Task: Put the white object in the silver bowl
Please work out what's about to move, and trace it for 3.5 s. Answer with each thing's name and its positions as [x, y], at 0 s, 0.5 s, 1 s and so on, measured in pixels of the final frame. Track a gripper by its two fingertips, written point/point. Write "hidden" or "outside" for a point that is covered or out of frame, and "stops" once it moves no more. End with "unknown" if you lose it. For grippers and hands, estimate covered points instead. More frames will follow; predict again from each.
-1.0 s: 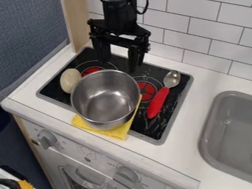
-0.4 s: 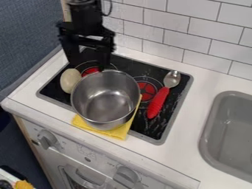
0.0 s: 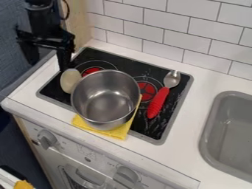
off-white egg-shaped object: [71, 81] [71, 81] [70, 82] [69, 82] [70, 68] [86, 45] [119, 76] [116, 86]
black robot gripper: [33, 65]/[64, 71] [40, 73]/[70, 76] [47, 81]/[76, 82] [54, 89]/[82, 88] [55, 74]/[83, 77] [71, 49]/[99, 56] [104, 79]/[132, 90] [100, 90]/[130, 101]

